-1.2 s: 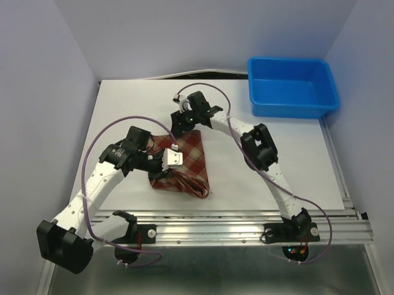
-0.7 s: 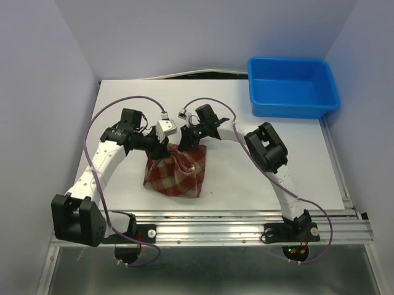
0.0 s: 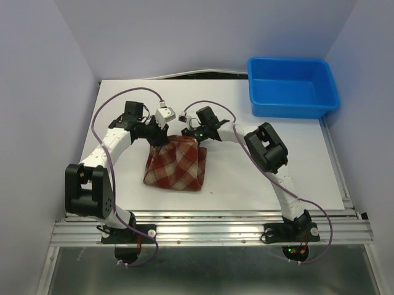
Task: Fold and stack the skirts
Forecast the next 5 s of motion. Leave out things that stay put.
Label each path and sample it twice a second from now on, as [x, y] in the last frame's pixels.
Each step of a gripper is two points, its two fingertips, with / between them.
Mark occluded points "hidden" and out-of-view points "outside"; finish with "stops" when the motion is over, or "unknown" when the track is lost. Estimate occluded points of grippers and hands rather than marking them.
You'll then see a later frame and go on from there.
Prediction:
red plaid skirt: [175, 164] [174, 164] [174, 163] [174, 162] [174, 162] [174, 161] [174, 161] [174, 160] [174, 158] [175, 157] [177, 155]
robot's left gripper: [168, 140]/[169, 141] [166, 139]/[167, 141] [165, 139]/[167, 142] [157, 125]/[163, 130] [161, 135]/[167, 138] [163, 139]/[167, 140] [163, 138]/[163, 138] [160, 140]/[160, 140] [145, 121]/[159, 127] [140, 141]/[158, 145] [159, 150]/[177, 153]
robot's right gripper: [179, 155]/[180, 154] [176, 154]/[181, 150] [187, 132]/[199, 126] [205, 118]/[215, 115] [201, 143]/[209, 143] [195, 150]/[202, 149] [197, 153]/[202, 153] [198, 152]/[204, 152] [190, 139]/[203, 134] [180, 169]/[190, 162] [184, 154]/[198, 147]

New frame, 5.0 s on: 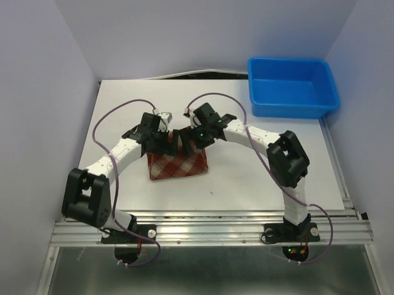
red plaid skirt: [177, 155] [177, 155] [153, 135] [132, 118] [125, 111] [126, 111] [126, 110] [127, 104] [127, 98] [126, 95] [126, 95]
robot's left gripper: [159, 150]/[177, 152] [170, 154]/[187, 154] [158, 137]/[176, 140] [118, 111]/[133, 117] [117, 103]/[132, 111] [113, 116]/[129, 123] [117, 134]/[132, 138] [117, 122]/[132, 125] [119, 115]/[134, 117] [118, 111]/[135, 112] [124, 113]/[144, 120]
robot's right gripper: [184, 154]/[198, 147] [217, 142]/[234, 138] [219, 143]/[236, 140] [220, 144]/[236, 140] [220, 145]/[236, 141] [221, 143]/[237, 138] [221, 142]/[237, 137] [221, 142]/[237, 137] [221, 142]/[237, 137] [231, 137]/[248, 133] [251, 143]/[270, 141]

